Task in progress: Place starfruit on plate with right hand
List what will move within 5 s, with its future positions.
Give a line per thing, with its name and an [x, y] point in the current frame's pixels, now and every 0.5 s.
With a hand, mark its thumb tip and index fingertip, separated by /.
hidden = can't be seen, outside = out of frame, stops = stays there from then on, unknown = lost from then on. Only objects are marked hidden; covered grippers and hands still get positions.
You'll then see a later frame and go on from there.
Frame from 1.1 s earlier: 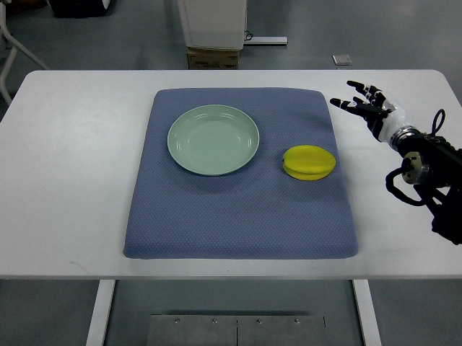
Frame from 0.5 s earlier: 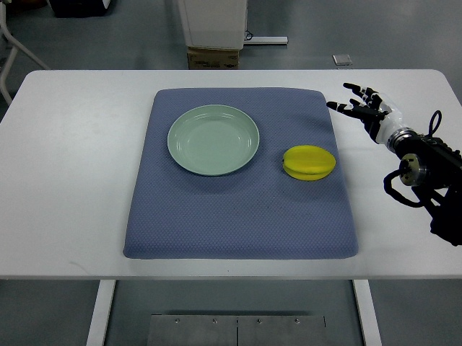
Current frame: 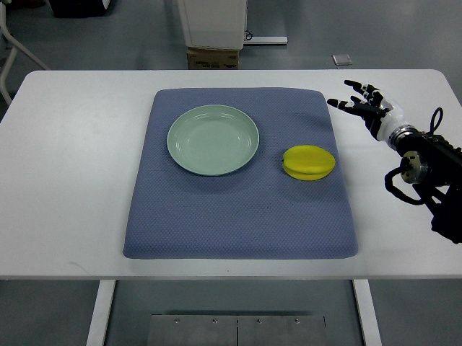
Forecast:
yellow starfruit: [309, 162] [309, 162] [309, 162] [309, 162] [309, 162] [309, 162] [309, 162] [309, 161] [315, 157] [302, 122] [247, 122]
right robot hand: [328, 101]/[344, 81] [325, 101]/[342, 81] [323, 104]/[340, 84] [318, 114]/[329, 89] [306, 142]/[303, 109] [294, 169]/[279, 128] [294, 179]/[277, 140] [299, 181]/[283, 144] [301, 173]/[290, 145] [288, 140]/[278, 110] [234, 140]/[221, 111]

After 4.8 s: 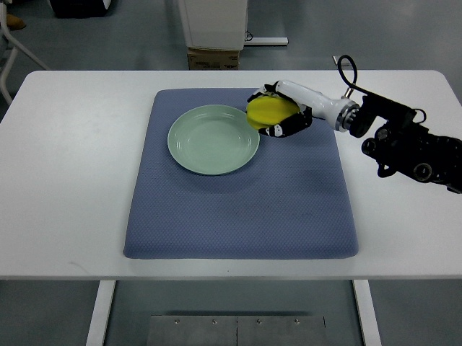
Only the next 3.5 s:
yellow starfruit: [273, 113] [217, 132] [232, 135] [225, 141] [224, 149] stops
right robot hand: [259, 131]/[248, 102] [206, 150]/[191, 121] [219, 152]/[207, 124] [214, 159]/[201, 131] [221, 166]/[205, 129] [216, 146]/[204, 107] [255, 121]/[256, 90] [295, 96]/[309, 74]

